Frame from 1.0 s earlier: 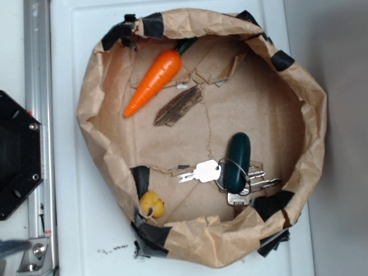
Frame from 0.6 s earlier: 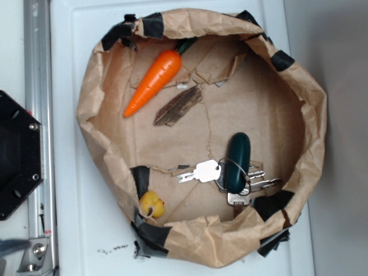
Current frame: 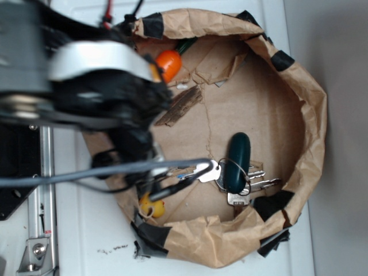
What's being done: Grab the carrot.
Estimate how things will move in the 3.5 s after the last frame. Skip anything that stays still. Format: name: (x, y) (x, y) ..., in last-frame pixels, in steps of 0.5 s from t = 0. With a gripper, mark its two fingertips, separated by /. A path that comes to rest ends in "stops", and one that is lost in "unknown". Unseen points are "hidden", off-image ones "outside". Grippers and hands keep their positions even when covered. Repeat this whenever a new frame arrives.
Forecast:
orange toy carrot: (158, 78) (158, 78) (160, 77) (165, 80) (171, 83) (179, 88) (199, 101) (215, 111)
brown piece of wood: (179, 106) (179, 106) (180, 106) (184, 105) (191, 103) (195, 102) hidden hidden
robot's right gripper: (128, 103)/(146, 167) (159, 96)/(173, 148) (147, 57)/(155, 108) (174, 56)/(180, 103) (180, 66)/(188, 104) (177, 74)/(183, 106) (179, 77)/(184, 111) (222, 93)/(229, 138)

